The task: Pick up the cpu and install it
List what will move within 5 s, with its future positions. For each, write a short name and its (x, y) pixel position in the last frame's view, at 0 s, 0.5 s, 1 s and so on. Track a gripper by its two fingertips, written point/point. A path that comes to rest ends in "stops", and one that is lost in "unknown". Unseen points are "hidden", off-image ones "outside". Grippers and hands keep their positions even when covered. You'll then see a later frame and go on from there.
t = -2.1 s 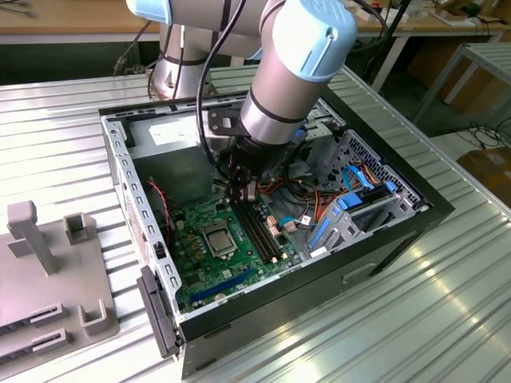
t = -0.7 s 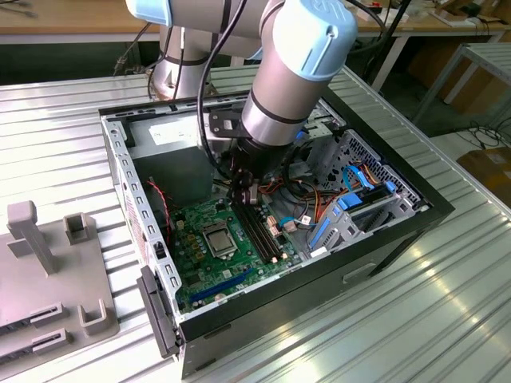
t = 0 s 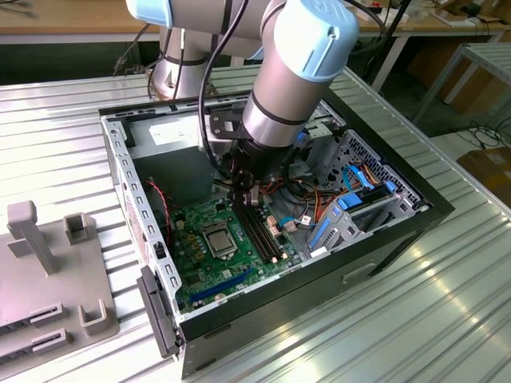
gripper: (234, 201)/(234, 201) (234, 202)/(234, 202) (234, 203)/(234, 203) (233, 203)/(233, 204) (232, 204)/(233, 204) (233, 205)/(233, 205) (234, 207)/(234, 208) (235, 210)/(235, 210) (236, 212)/(236, 212) stops

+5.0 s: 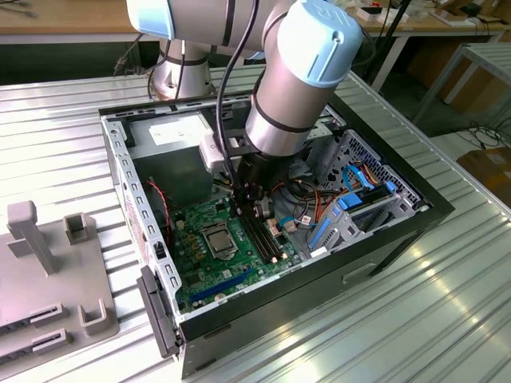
metal CPU socket lever: (228, 218) (228, 219) (229, 220) (229, 222) (230, 223) (230, 224) (230, 226) (231, 227) (231, 228) stops
gripper: (236, 214)/(236, 215) (237, 216)/(237, 217) (237, 218)/(237, 218) (238, 220)/(238, 221) (239, 223)/(239, 224) (240, 226)/(240, 226) (240, 228)/(241, 228) (241, 230)/(241, 231) (242, 233)/(242, 233) stops

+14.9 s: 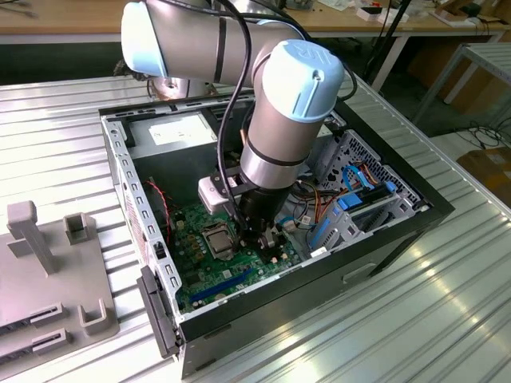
gripper: (239, 247)/(239, 247) (239, 247)/(239, 247) (241, 246)/(241, 246) (242, 246)/(243, 246) (243, 246)/(243, 246) (244, 246)/(244, 246) (245, 246)/(245, 246) (244, 246)/(245, 247) (245, 243)/(245, 243) (246, 239)/(246, 239) (244, 238)/(245, 239)

